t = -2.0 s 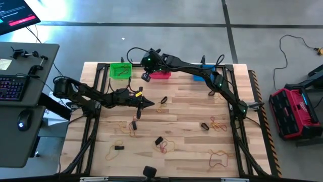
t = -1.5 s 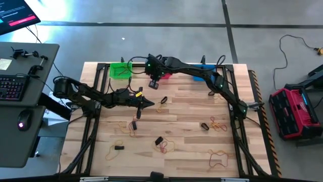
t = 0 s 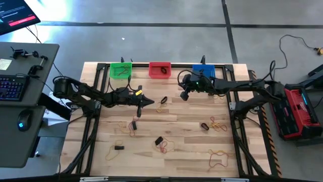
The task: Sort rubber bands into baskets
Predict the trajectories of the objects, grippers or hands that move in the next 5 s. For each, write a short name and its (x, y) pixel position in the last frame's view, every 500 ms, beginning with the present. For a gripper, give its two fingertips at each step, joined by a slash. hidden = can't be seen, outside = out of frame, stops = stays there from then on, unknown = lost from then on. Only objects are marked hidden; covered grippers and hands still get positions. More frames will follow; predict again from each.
robot's left gripper: (154, 102)/(154, 102) (154, 101)/(154, 101) (155, 104)/(155, 104) (155, 105)/(155, 105) (153, 105)/(153, 105) (151, 112)/(151, 112) (151, 112)/(151, 112) (156, 110)/(156, 111) (159, 108)/(160, 112) stops
robot's right gripper: (178, 84)/(178, 84) (178, 85)/(178, 85) (176, 93)/(176, 93) (176, 102)/(176, 102) (178, 103)/(178, 103) (177, 109)/(177, 109) (173, 116)/(174, 112) stops

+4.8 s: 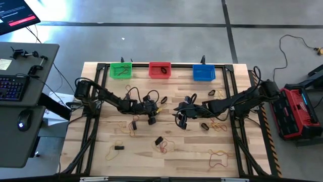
yellow rubber band: (160, 108) (161, 107) (163, 109) (164, 110) (165, 110) (166, 108) (174, 99) hidden hidden hidden hidden
robot's right gripper: (173, 114)/(174, 110) (173, 113)/(174, 108) (167, 114)/(168, 109) (165, 110)/(166, 104) (163, 108)/(163, 108) (164, 106)/(164, 106) (169, 99)/(169, 99) (193, 76)/(193, 76) (205, 68)/(205, 68) stops

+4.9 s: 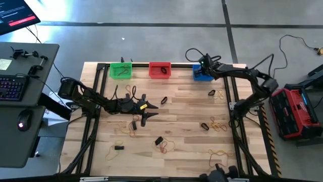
robot's left gripper: (159, 109)/(159, 113) (159, 109)/(159, 113) (159, 109)/(159, 113) (158, 108)/(159, 113) (158, 107)/(159, 112) (157, 110)/(157, 112) (146, 108)/(146, 108) (141, 113)/(141, 113) (130, 103)/(130, 103) (128, 102)/(129, 104) (122, 102)/(124, 105)
robot's right gripper: (204, 69)/(204, 69) (205, 72)/(205, 72) (204, 73)/(207, 72) (197, 65)/(199, 64) (190, 76)/(190, 76) (188, 95)/(188, 95) (184, 103)/(184, 103) stops

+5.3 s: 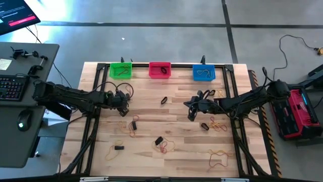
robot's left gripper: (122, 102)/(124, 104) (121, 104)/(124, 106) (123, 106)/(124, 107) (128, 108)/(128, 108) (132, 105)/(132, 105) (134, 102)/(134, 102) (135, 100)/(135, 100) (140, 98)/(140, 98) (146, 97)/(146, 97) (147, 97)/(147, 97) (148, 97)/(148, 97)
robot's right gripper: (184, 103)/(184, 103) (184, 103)/(184, 103) (184, 103)/(184, 103) (183, 103)/(183, 103) (183, 104)/(183, 104) (183, 104)/(183, 104) (183, 104)/(183, 104) (176, 108)/(177, 105) (159, 111)/(161, 103) (150, 105)/(153, 96) (148, 101)/(150, 94)

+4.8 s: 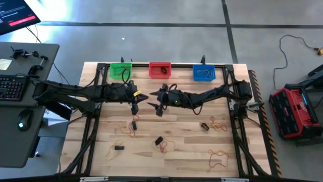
yellow rubber band: (149, 99) (149, 98) (149, 98) (149, 98) (149, 98) (152, 96) (166, 90) (175, 86) hidden hidden hidden
robot's left gripper: (148, 97)/(148, 97) (148, 97)/(148, 97) (148, 97)/(148, 97) (148, 96)/(148, 96) (149, 97)/(149, 97) (148, 95)/(149, 99) (149, 100)/(149, 106) stops
robot's right gripper: (148, 103)/(150, 94) (149, 95)/(150, 95) (151, 99)/(152, 95) (148, 98)/(150, 93) (149, 95)/(149, 95) (152, 93)/(152, 93) (162, 86)/(162, 86) (186, 72)/(186, 72) (201, 64)/(201, 64) (203, 66)/(203, 66) (207, 67)/(207, 67)

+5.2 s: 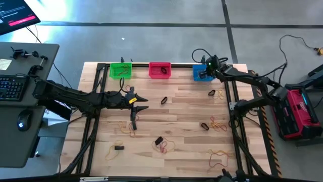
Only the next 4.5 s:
robot's left gripper: (148, 101)/(149, 107) (148, 101)/(149, 106) (148, 101)/(149, 106) (148, 100)/(149, 106) (148, 100)/(148, 106) (146, 109)/(146, 115) (140, 121)/(139, 127) (123, 143)/(121, 147) (118, 144)/(118, 150) (117, 144)/(117, 150)
robot's right gripper: (208, 69)/(208, 69) (206, 70)/(206, 70) (202, 69)/(203, 69) (198, 72)/(199, 71) (185, 76)/(185, 76) (172, 94)/(172, 94) (170, 113)/(170, 113) (171, 116)/(171, 116) stops

